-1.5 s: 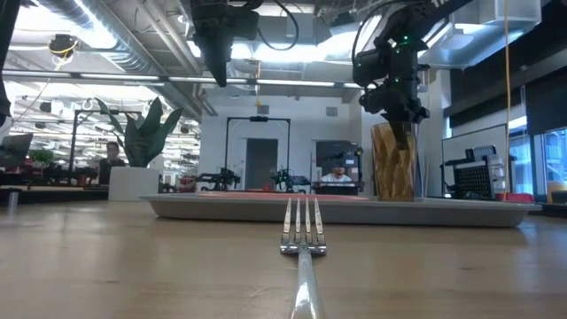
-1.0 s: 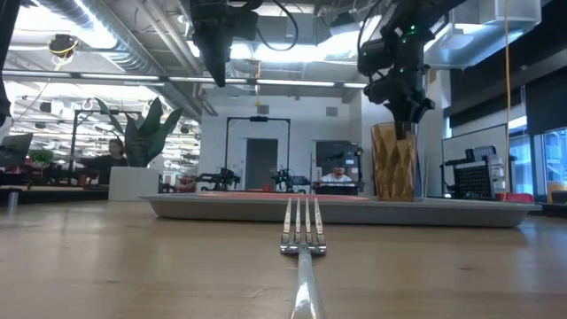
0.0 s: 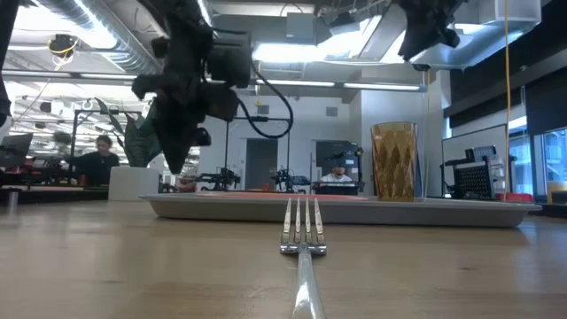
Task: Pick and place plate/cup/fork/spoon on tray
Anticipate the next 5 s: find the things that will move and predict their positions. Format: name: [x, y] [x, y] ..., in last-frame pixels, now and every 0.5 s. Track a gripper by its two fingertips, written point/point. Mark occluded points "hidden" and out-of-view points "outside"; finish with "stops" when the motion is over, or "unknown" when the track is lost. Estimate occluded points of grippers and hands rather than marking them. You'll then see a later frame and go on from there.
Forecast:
orange plate: [282, 197] [291, 197] [299, 197] [307, 197] [313, 197] [319, 198] stops
robot's left gripper: [176, 172]/[176, 172] [181, 199]/[181, 199] [199, 199]/[199, 199] [225, 196]/[225, 196] [212, 157]/[212, 157] [238, 66]/[238, 65] [223, 37]/[228, 30] outside outside [268, 94]/[293, 74] [298, 109]/[320, 92]
robot's right gripper: [398, 56]/[402, 61] [394, 51]/[399, 56] [394, 51]/[398, 56] [394, 51]/[398, 56] [393, 49]/[397, 54] [419, 38]/[419, 45] [436, 9]/[434, 16] outside outside stops

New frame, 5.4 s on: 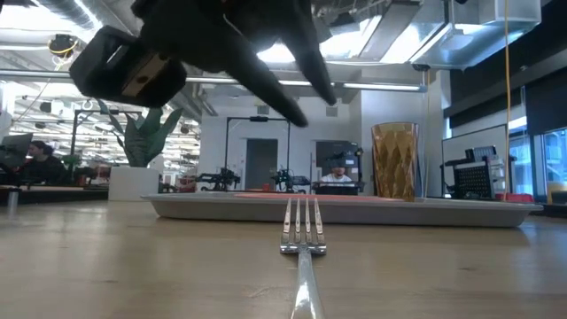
fork with orange handle: [305, 264] [305, 264] [305, 264] [305, 264] [305, 264] [313, 265] [313, 267] [302, 271] [289, 275] [186, 267] [109, 233]
robot's left gripper: [301, 122]/[322, 105] [325, 207]/[350, 191] [290, 207]/[313, 195] [288, 213]/[311, 201] [284, 240]/[306, 230] [291, 254]/[314, 245] [282, 282]/[307, 273] [261, 305]/[269, 303] [253, 304]/[255, 303] [243, 281]/[243, 281] [175, 218]/[175, 218]

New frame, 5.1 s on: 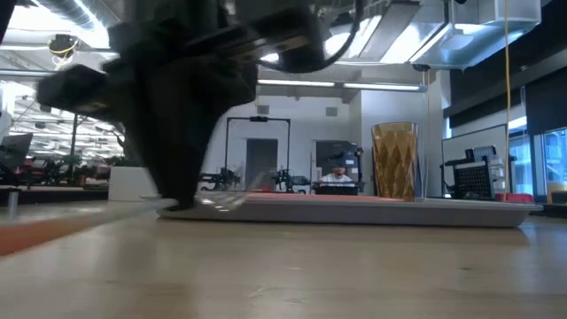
fork with orange handle: [102, 218] [159, 195] [193, 163] [209, 138] [206, 165] [204, 188] [204, 194] stops
robot's left gripper: [180, 206]/[180, 206] [214, 192]/[214, 192] [216, 140]/[216, 140] [224, 137]/[224, 137] [224, 177]/[224, 177] [208, 198]/[208, 198] [204, 203]/[204, 203] [200, 204]/[204, 204] [207, 187]/[212, 187] [220, 179]/[223, 178] [225, 178]/[225, 178]

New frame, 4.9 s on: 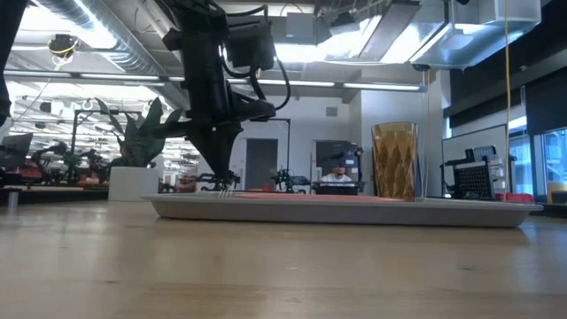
orange plate: [319, 198] [324, 198] [329, 198] stops
robot's left gripper: [223, 178]/[223, 178] [229, 191]/[229, 191] [231, 199]/[231, 199] [248, 101]/[248, 101] [221, 46]/[221, 46] [205, 56]/[205, 56] [200, 54]/[200, 54] stops

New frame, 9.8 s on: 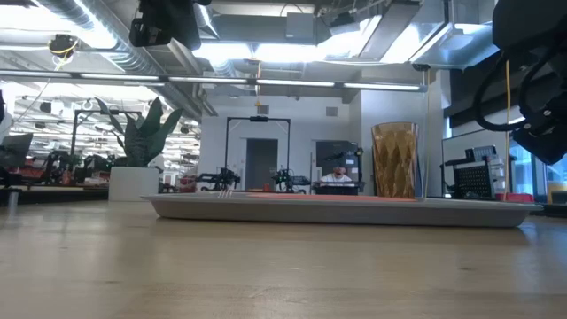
robot's left gripper: [197, 48]/[197, 48] [197, 48]/[197, 48] [197, 49]/[197, 49] [197, 49]/[197, 49] [197, 49]/[197, 49] [198, 49]/[198, 49] [198, 49]/[198, 49] [197, 48]/[197, 48] [197, 48]/[197, 48] [197, 48]/[197, 48] [198, 36]/[198, 36]
robot's right gripper: outside outside outside outside outside outside outside [512, 237]/[512, 237] [500, 205]/[500, 205] [485, 121]/[485, 121] [488, 11]/[488, 11]

